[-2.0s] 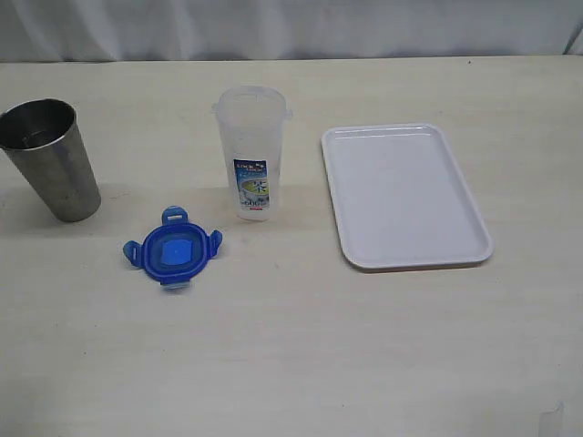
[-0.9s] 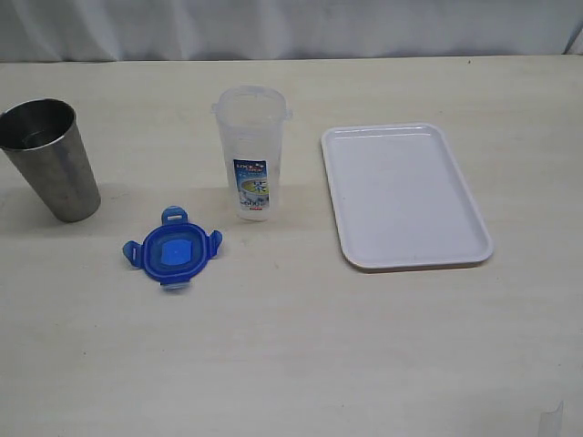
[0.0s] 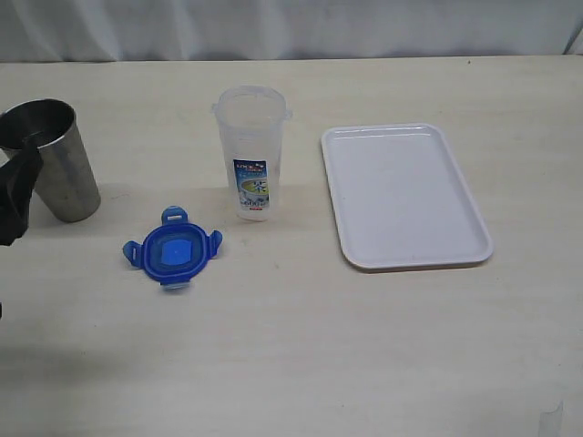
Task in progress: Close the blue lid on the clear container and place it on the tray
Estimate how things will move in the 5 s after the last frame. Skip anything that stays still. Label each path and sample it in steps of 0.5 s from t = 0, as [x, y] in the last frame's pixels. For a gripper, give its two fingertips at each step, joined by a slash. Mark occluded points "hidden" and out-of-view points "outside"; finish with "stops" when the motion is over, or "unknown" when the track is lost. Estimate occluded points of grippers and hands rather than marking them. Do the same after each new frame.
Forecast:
robot's left gripper: outside/[33, 154] outside/[45, 160] outside/[47, 156] outside/[63, 173] outside/[76, 185] [15, 172]/[94, 179] [27, 156]/[103, 163] [26, 154]/[101, 157] [21, 152]/[97, 153] stops

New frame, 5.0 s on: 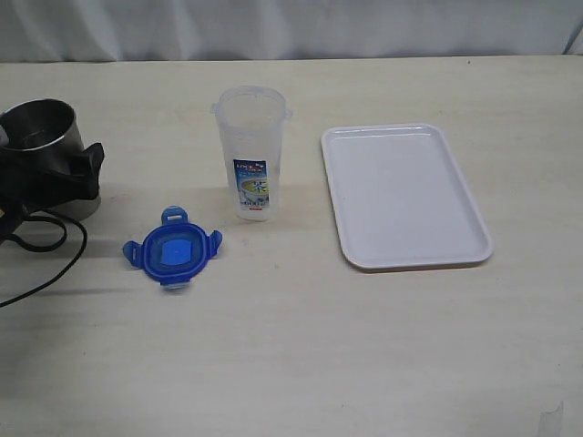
stainless steel cup: [52, 160] [52, 160] [65, 162] [77, 111] [101, 74] [143, 56] [171, 54] [184, 58] [187, 59] stops
robot's left gripper: [22, 148]/[98, 149] [32, 148]/[89, 149] [49, 147]/[105, 153] [44, 92]/[103, 100] [86, 40]/[138, 53] [134, 25]/[185, 43] [162, 30]/[211, 55] [180, 32]/[228, 60] [188, 32]/[233, 71] [190, 28]/[232, 75] [191, 23]/[230, 79]

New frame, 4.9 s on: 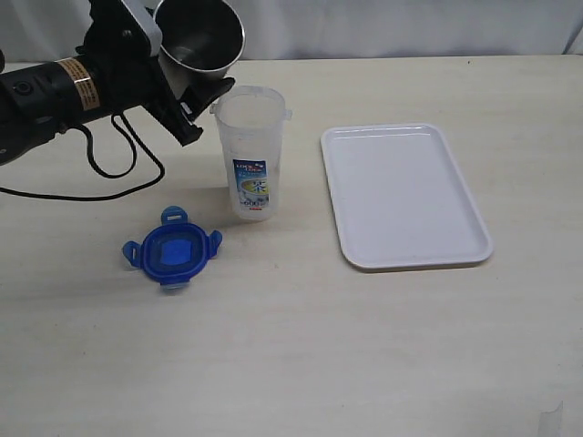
stainless steel cup: [189, 57] [189, 56] [189, 55] [190, 54] [190, 53] [187, 50] stops
robot's left gripper: [191, 24]/[230, 79] [193, 20]/[228, 82] [195, 16]/[227, 82] [197, 14]/[226, 82] [198, 12]/[225, 81] [193, 8]/[223, 76] [190, 9]/[221, 76] stops

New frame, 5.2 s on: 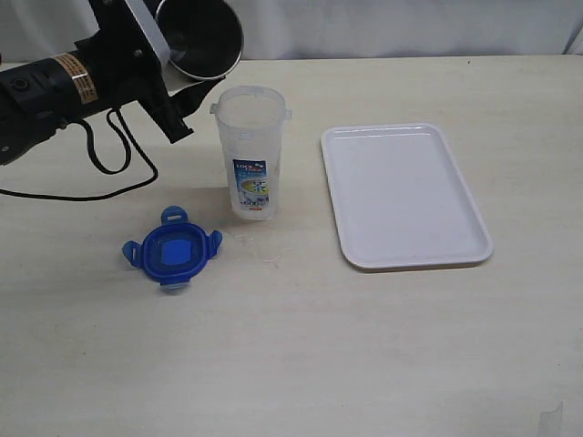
stainless steel cup: [184, 48] [174, 36] [176, 36] [179, 39] [182, 37] [184, 34] [169, 29] [148, 38] [123, 69] [126, 80] [127, 86]
robot's left gripper: [186, 8]/[220, 73] [168, 0]/[214, 54] outside/[211, 56] [182, 2]/[213, 67] outside/[209, 67] outside/[212, 60] outside/[214, 49] [142, 13]/[195, 40] [111, 54]/[158, 60] [112, 72]/[158, 79] [116, 71]/[161, 80]

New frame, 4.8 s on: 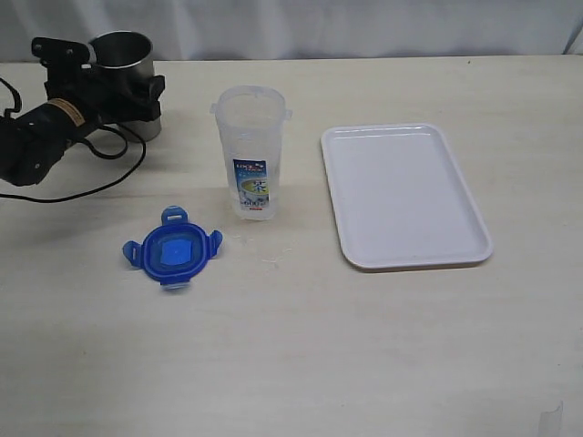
robot's left gripper: [117, 71]/[163, 80] [114, 70]/[161, 79] [106, 76]/[158, 84] [104, 81]/[161, 88] [95, 86]/[156, 95] [80, 114]/[145, 122] [42, 107]/[117, 122] outside/[71, 76] outside/[39, 121] outside/[29, 175] [19, 234]/[72, 228]

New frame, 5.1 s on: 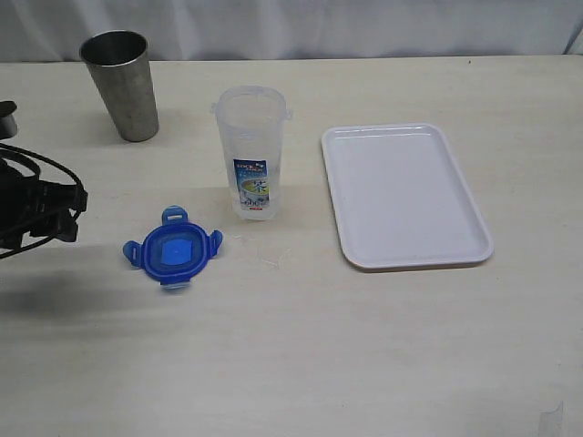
blue lid with locking tabs: [174, 250] [174, 250] [174, 250] [174, 250] [174, 250] [174, 257] [167, 259] [154, 241] [137, 182] [137, 117] [182, 47]
robot's left gripper: [25, 238]/[77, 232] [98, 235]/[145, 233] [107, 259]/[153, 254] [116, 265]/[147, 261] [119, 259]/[148, 258] [131, 252]/[140, 252] [134, 253]/[137, 253] [140, 233]/[142, 233] [105, 145]/[106, 146] [108, 83]/[110, 84] [155, 18]/[157, 19]

